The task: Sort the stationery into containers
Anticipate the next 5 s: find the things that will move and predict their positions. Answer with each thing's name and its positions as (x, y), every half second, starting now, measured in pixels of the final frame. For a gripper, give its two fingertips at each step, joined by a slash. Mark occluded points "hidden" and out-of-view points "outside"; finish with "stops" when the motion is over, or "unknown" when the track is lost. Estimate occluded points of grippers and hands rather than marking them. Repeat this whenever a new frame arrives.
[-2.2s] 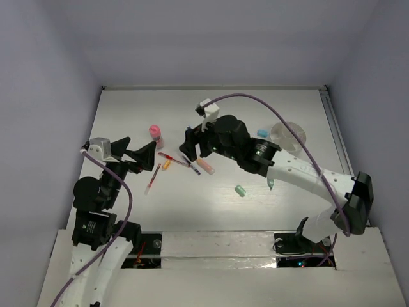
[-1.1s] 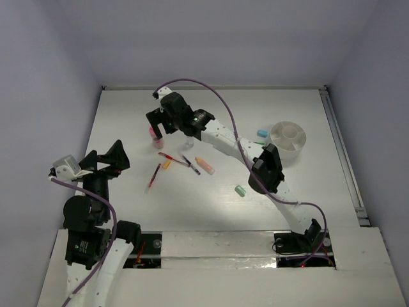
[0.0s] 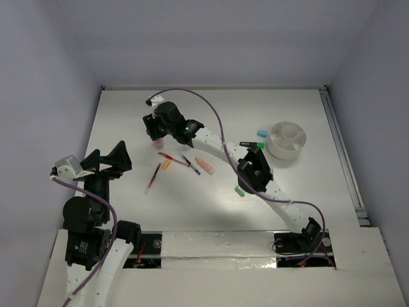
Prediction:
pink-capped bottle: (157, 137) (175, 132) (232, 117) (288, 102) (298, 118) (290, 130) (288, 134) stops
left gripper: (98, 149)/(123, 141) (98, 149)/(123, 141) (99, 149)/(125, 143) (100, 149)/(126, 144) (102, 149)/(128, 145) stops
right gripper: (153, 139)/(162, 136) (172, 133)/(180, 131) (227, 119)/(236, 119) (282, 104)/(292, 108) (293, 114)/(302, 119) (287, 124)/(296, 130) (284, 127)/(295, 134) (257, 132)/(272, 136) (203, 149)/(217, 147) (187, 149)/(197, 145) (189, 141)/(196, 139)

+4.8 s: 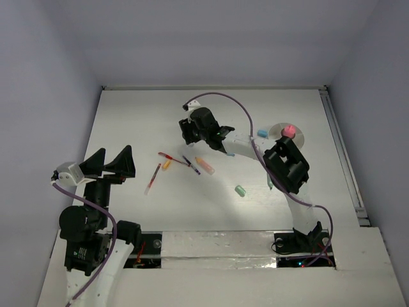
clear spray bottle with blue cap: (190, 137) hidden hidden hidden hidden hidden hidden (275, 130) stops
left gripper: (104, 148)/(130, 145) (104, 148)/(130, 145) (112, 145)/(139, 144) (117, 143)/(143, 144) (119, 143)/(145, 145) (120, 143)/(146, 145) stops
right gripper: (187, 143)/(195, 141) (193, 136)/(199, 135) (250, 124)/(257, 126) (269, 124)/(277, 126) (270, 130)/(277, 132) (265, 130)/(281, 134) (245, 134)/(254, 135) (197, 152)/(205, 149) (182, 162)/(190, 158) (184, 160)/(190, 157) (189, 155)/(193, 153)

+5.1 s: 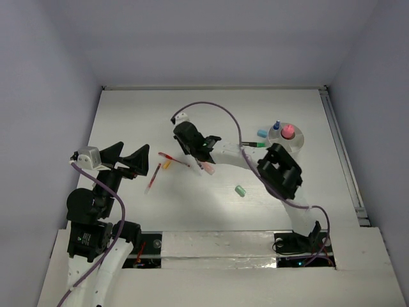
blue pen: (195, 158) (250, 129) (293, 136) hidden hidden hidden hidden hidden hidden hidden (282, 150)
right gripper: (190, 154)/(193, 153) (248, 126)/(252, 127) (292, 134)/(296, 136) (289, 139)/(293, 142) (287, 141)/(291, 143) (287, 142)/(290, 145) (285, 142)/(292, 146) (279, 139)/(288, 144) (231, 140)/(239, 140) (173, 149)/(181, 146) (158, 159)/(166, 155)

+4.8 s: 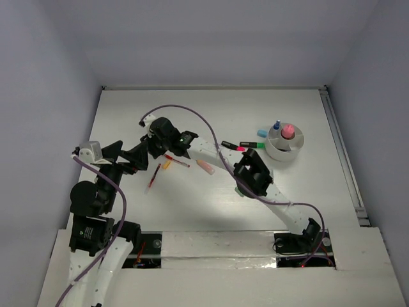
clear spray bottle with blue cap: (275, 130) (275, 130) (275, 130) (275, 130) hidden (275, 130) (274, 132) hidden (285, 146) stops
blue pen: (282, 150) (282, 150) (282, 150) (282, 150) hidden hidden hidden hidden hidden (297, 132) (297, 132)
red pen with red cap: (174, 159) (174, 159) (179, 160) (203, 142) hidden hidden hidden hidden hidden (295, 131) (295, 131)
left gripper: (121, 141)/(147, 140) (123, 140)/(149, 140) (124, 140)/(150, 139) (125, 139)/(151, 139) (126, 140)/(152, 141) stops
right gripper: (154, 158)/(162, 154) (162, 161)/(169, 157) (170, 159)/(175, 156) (198, 141)/(201, 140) (266, 130)/(270, 132) (285, 129)/(288, 131) (283, 129)/(287, 130) (284, 128)/(303, 139) (281, 124)/(299, 135) (226, 146)/(237, 148) (169, 182)/(179, 179)

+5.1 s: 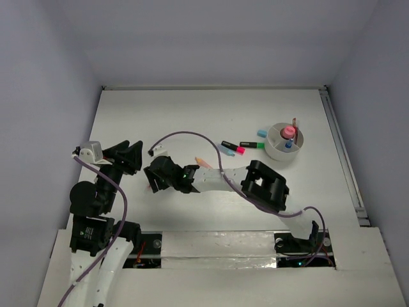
red pen with clear cap: (153, 178) hidden hidden hidden (164, 159) (182, 149) (181, 148) (180, 148) (181, 150) stops
left gripper: (128, 141)/(141, 141) (127, 141)/(142, 141) (127, 141)/(142, 141) (127, 141)/(144, 142) (138, 144)/(153, 147) (164, 155)/(174, 160) (177, 161)/(185, 166) (183, 160)/(189, 166) (184, 160)/(188, 164) stops
right gripper: (154, 192)/(164, 188) (146, 187)/(157, 184) (150, 186)/(153, 184) (151, 180)/(155, 178) (161, 158)/(164, 156) (180, 150)/(183, 147) (177, 148)/(180, 145) (177, 148)/(180, 145) (178, 149)/(181, 147) (178, 150)/(182, 147) (183, 142)/(199, 134)

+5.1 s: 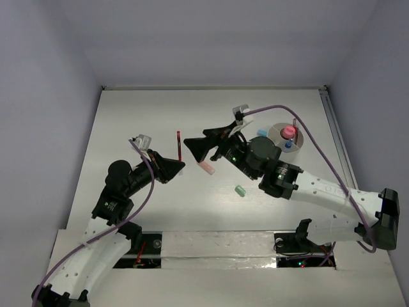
red pen with clear cap: (180, 153) (180, 154) (181, 155) (183, 153) (209, 141) (287, 114) (305, 123) (304, 128) (304, 129) (303, 132) (301, 133)
left gripper: (183, 162)/(185, 165) (183, 164)/(185, 166) (184, 165)/(186, 167) (182, 165)/(187, 169) (175, 161)/(190, 171) (171, 160)/(187, 171) (168, 160)/(184, 172) stops
right gripper: (184, 141)/(203, 131) (171, 145)/(183, 130) (172, 142)/(181, 136) (174, 140)/(179, 137) (203, 132)/(208, 129) (289, 114)/(291, 110) (306, 119)/(309, 119) (305, 122)/(308, 125) (305, 124)/(308, 127) (304, 127)/(307, 129) (300, 129)/(305, 131)

